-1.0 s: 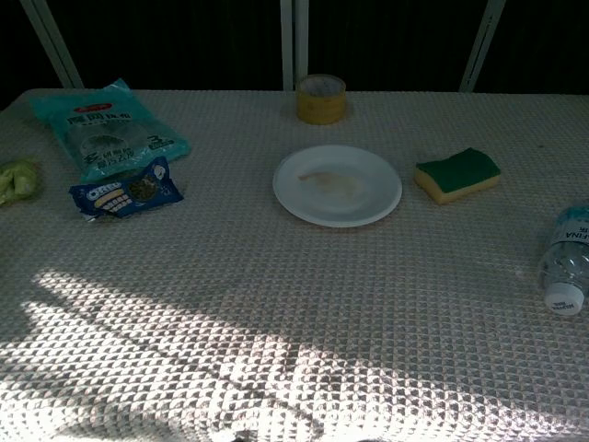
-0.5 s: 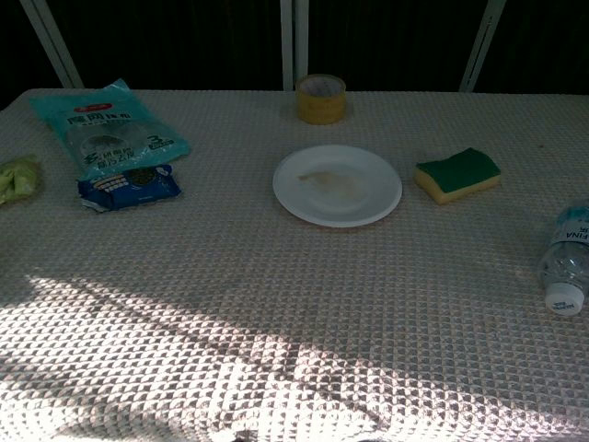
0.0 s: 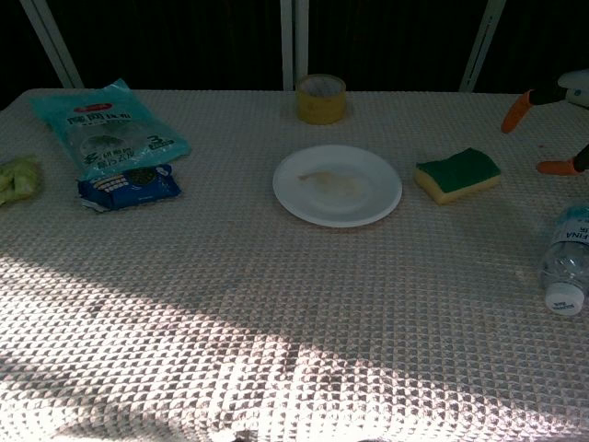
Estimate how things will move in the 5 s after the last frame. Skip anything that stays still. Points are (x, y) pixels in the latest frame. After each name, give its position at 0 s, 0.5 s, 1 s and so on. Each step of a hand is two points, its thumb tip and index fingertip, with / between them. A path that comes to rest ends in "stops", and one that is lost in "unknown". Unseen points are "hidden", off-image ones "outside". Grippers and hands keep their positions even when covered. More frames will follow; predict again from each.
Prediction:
green and yellow sponge: (457, 175) (457, 175) (458, 175) (461, 168) (442, 144) (368, 151) (334, 160) (333, 166) (333, 170) (344, 189) (347, 180)
right robot hand: (539, 167)/(505, 130) (498, 184)/(466, 152) (480, 186)/(449, 156) (479, 174)/(456, 153) (460, 147)/(439, 129) (385, 148)/(366, 133) (350, 156)/(333, 143) (349, 163)/(332, 151) (350, 168)/(332, 154) (363, 188)/(343, 173) (364, 180)/(343, 165)

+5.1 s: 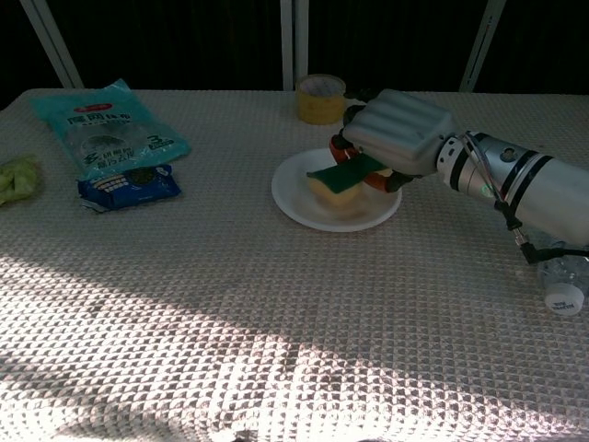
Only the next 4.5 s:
green and yellow sponge: (347, 178) (342, 170) (335, 194) (335, 197) (331, 172) (326, 174) (323, 181) (404, 128) (447, 160) (453, 169)
right robot hand: (364, 179)/(343, 163) (358, 172)/(336, 157) (349, 196)/(328, 181) (351, 198)/(329, 183) (346, 176)/(326, 159) (341, 178)/(321, 162) (337, 181)/(318, 168) (416, 134)/(399, 114) (475, 164)/(440, 119) outside

